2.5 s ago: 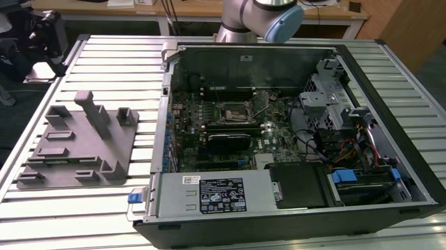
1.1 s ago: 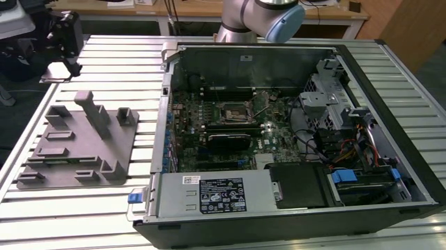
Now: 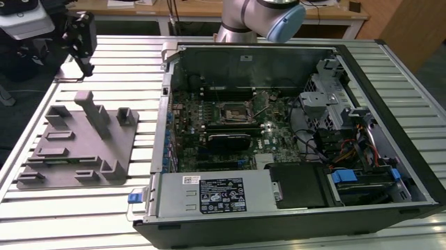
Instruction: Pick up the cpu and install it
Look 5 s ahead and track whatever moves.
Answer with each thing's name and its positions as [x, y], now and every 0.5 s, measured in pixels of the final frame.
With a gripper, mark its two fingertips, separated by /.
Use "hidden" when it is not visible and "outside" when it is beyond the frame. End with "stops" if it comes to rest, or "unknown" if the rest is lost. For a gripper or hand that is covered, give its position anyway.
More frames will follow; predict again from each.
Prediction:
square silver CPU: [70, 72] [74, 72] [79, 72] [83, 72] [89, 72] [94, 72] [100, 72] [106, 72] [113, 71] [121, 71] [129, 71]
gripper: [87, 74]/[59, 74] [91, 74]/[64, 74] [96, 74]/[69, 74] [101, 74]/[74, 74] [105, 74]/[78, 74] [109, 74]/[82, 74] [115, 74]/[88, 74] [121, 74]/[95, 74] [129, 73]/[102, 74] [138, 73]/[111, 74] [146, 73]/[119, 74]

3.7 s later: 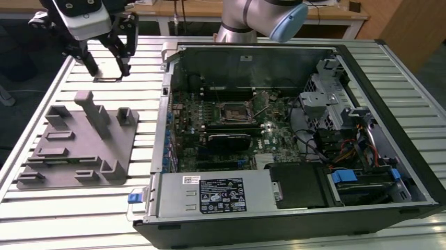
square silver CPU: [108, 72] [116, 71] [125, 71] [133, 71] [141, 71] [148, 71] [155, 71] [162, 71] [169, 71] [175, 71] [182, 71]
gripper: [124, 74]/[98, 74] [132, 73]/[106, 74] [141, 73]/[114, 74] [149, 73]/[122, 74] [156, 73]/[130, 74] [163, 73]/[137, 74] [170, 73]/[144, 74] [177, 73]/[151, 73] [183, 73]/[157, 73] [189, 73]/[164, 73] [195, 73]/[170, 73]

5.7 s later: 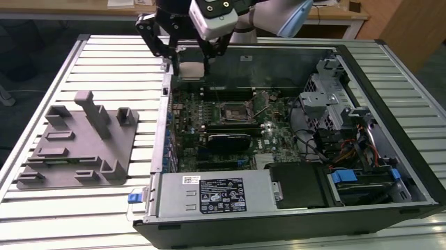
square silver CPU: [191, 71] [198, 71] [205, 71] [212, 72] [218, 74] [222, 76] [223, 78] [225, 80] [225, 81] [227, 82] [230, 83]
gripper: [204, 73]/[179, 73] [211, 73]/[186, 73] [218, 73]/[193, 73] [225, 74]/[200, 74] [230, 76]/[205, 76] [232, 78]/[208, 79] [234, 80]/[211, 81] [235, 82]/[212, 82] [236, 83]/[213, 83] stops

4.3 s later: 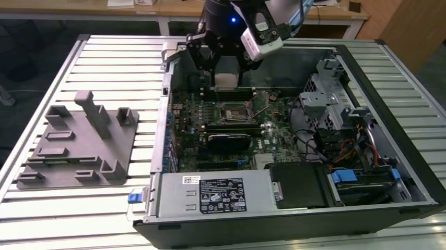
square silver CPU: [226, 82] [229, 83] [231, 84] [234, 84] [237, 85] [239, 86] [239, 88] stops
gripper: [236, 83]/[214, 84] [237, 83]/[215, 84] [239, 84]/[217, 84] [242, 84]/[222, 85] [247, 86]/[226, 86] [248, 88]/[228, 88] [248, 89]/[229, 89] stops

